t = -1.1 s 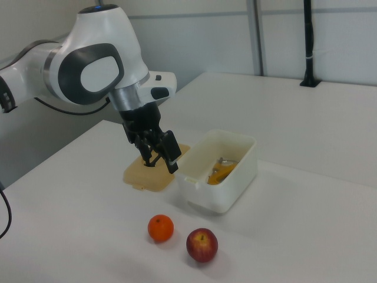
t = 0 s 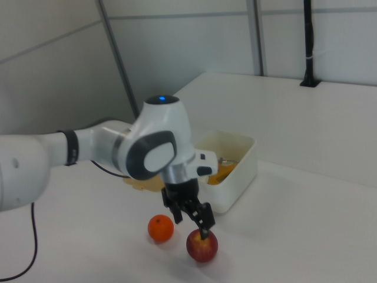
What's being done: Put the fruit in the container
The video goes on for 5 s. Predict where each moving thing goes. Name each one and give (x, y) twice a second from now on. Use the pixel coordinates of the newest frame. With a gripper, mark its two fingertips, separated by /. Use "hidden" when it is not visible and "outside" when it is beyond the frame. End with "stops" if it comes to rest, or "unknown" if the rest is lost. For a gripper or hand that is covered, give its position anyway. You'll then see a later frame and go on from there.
red apple: (202, 245) (204, 248) (206, 250) (200, 256) (194, 262) (188, 268) (199, 235) (211, 202) (217, 183) stops
gripper: (204, 236)/(180, 222) (218, 256)/(194, 243) (218, 258)/(195, 245) (219, 258)/(202, 248) (210, 263)/(187, 249) (203, 272)/(179, 258) (208, 257)/(187, 247) (221, 163)/(200, 156) (220, 166)/(197, 156) (180, 204)/(153, 200) (171, 230)/(145, 228)

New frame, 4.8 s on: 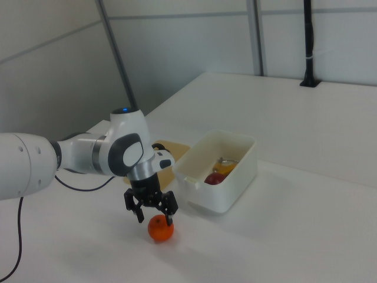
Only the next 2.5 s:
orange: (161, 228) (164, 218) (173, 195) (192, 155) (196, 162) (198, 176)
gripper: (170, 224)/(144, 221) (174, 231)/(150, 228) (185, 190)/(164, 187) (207, 152)/(187, 145) (208, 158)/(186, 147) (184, 166)/(162, 155)

